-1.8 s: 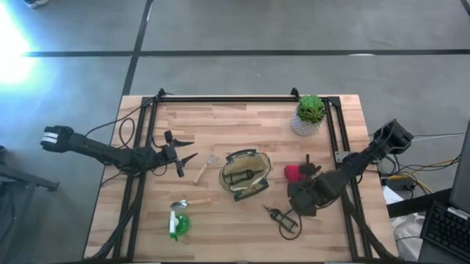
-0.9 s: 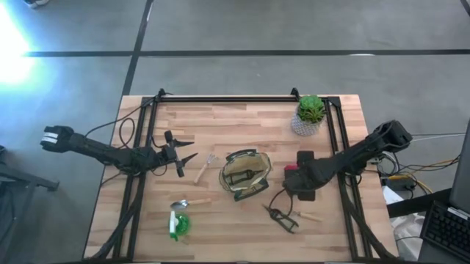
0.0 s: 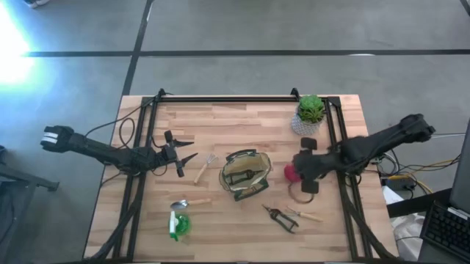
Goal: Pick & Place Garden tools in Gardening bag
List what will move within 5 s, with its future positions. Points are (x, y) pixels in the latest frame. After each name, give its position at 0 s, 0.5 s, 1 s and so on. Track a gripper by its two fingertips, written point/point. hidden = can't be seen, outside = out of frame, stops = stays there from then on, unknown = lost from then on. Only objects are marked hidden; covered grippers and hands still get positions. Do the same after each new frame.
robot's left gripper: (194, 143)/(198, 153) (194, 143)/(198, 153) (194, 142)/(198, 152) (200, 145)/(202, 155) (189, 151)/(191, 161) (180, 178)/(183, 185) (171, 206)/(177, 211) (170, 214)/(177, 217) (169, 221)/(177, 223) (172, 228)/(179, 230) (170, 227)/(178, 229)
robot's right gripper: (292, 170)/(292, 163) (302, 155)/(302, 155) (324, 148)/(324, 148) (338, 142)/(338, 142) (332, 144)/(332, 144) stops

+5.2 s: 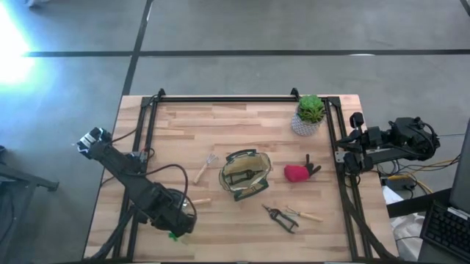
green spray bottle: (178, 224) (177, 224) (177, 224) (177, 224) (176, 223) (175, 223) (181, 207) (195, 187) (201, 178) (208, 168) (214, 161)
robot's left gripper: (168, 226)/(175, 228) (164, 226)/(172, 227) (165, 222)/(173, 224) (167, 225)/(174, 226) (170, 228)/(174, 230) (170, 228)/(172, 229) (167, 210)/(170, 211) (178, 189)/(180, 191) (188, 174)/(189, 177) (189, 168)/(190, 170) (194, 161)/(194, 163)

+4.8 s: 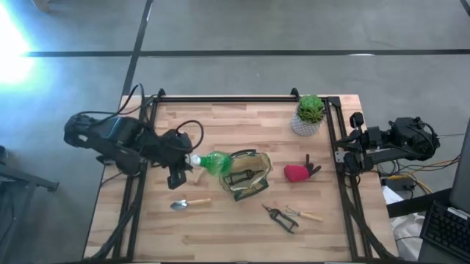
green spray bottle: (211, 163) (217, 159) (227, 160) (234, 165) (234, 169) (232, 171) (231, 173) (231, 175) (233, 177) stops
robot's left gripper: (192, 163)/(192, 166) (198, 157)/(199, 159) (207, 155)/(207, 157) (213, 162)/(214, 164) (214, 166)/(214, 168) (211, 167)/(211, 170) (211, 167)/(211, 170) (213, 170)/(213, 173) (214, 172)/(214, 174) (212, 172)/(212, 175) (210, 169)/(211, 178)

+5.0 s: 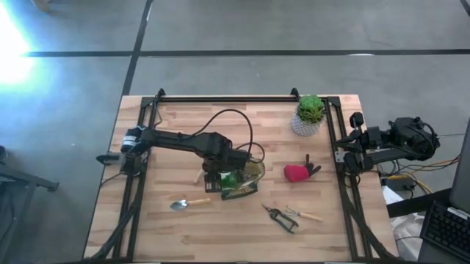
robot's left gripper: (210, 169)/(211, 178) (210, 168)/(211, 177) (213, 166)/(214, 175) (228, 144)/(228, 155) (216, 140)/(217, 151) (201, 136)/(203, 146) (196, 138)/(199, 147) (196, 141)/(199, 150) (196, 146)/(199, 153) (194, 148)/(197, 156) (194, 149)/(197, 156)

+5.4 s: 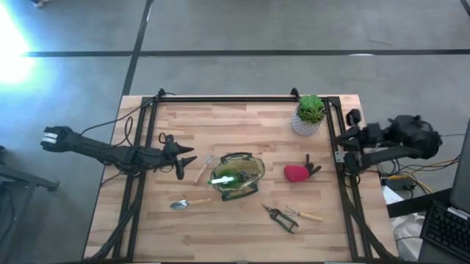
red and black glove: (301, 172) (301, 172) (301, 172) (301, 172) (301, 172) (301, 172) (301, 172) (301, 172) (299, 172) (299, 171) (298, 158)
robot's left gripper: (194, 149)/(197, 156) (182, 132)/(188, 138) stops
robot's right gripper: (328, 142)/(328, 142) (305, 153)/(305, 153) (318, 158)/(318, 157) (316, 162)/(320, 159) (314, 163)/(318, 161) (314, 165)/(317, 162) (311, 169)/(315, 166) (310, 167)/(314, 165) (304, 165)/(307, 162) (306, 164)/(307, 164) (301, 158)/(301, 158)

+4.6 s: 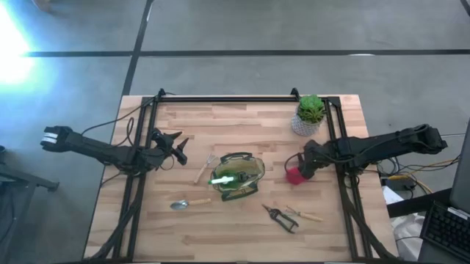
red and black glove: (300, 171) (297, 155) (294, 149) (292, 148) (286, 145) (276, 148) (262, 159) (253, 164) (248, 164) (245, 167) (245, 169)
robot's right gripper: (306, 164)/(306, 164) (301, 154)/(301, 154) (298, 146)/(298, 146) (297, 144)/(297, 144) (296, 145)/(296, 145) (282, 143)/(282, 143) (265, 157)/(265, 157) (257, 157)/(257, 157) (253, 158)/(253, 158) (249, 162)/(249, 162) (250, 165)/(250, 165)

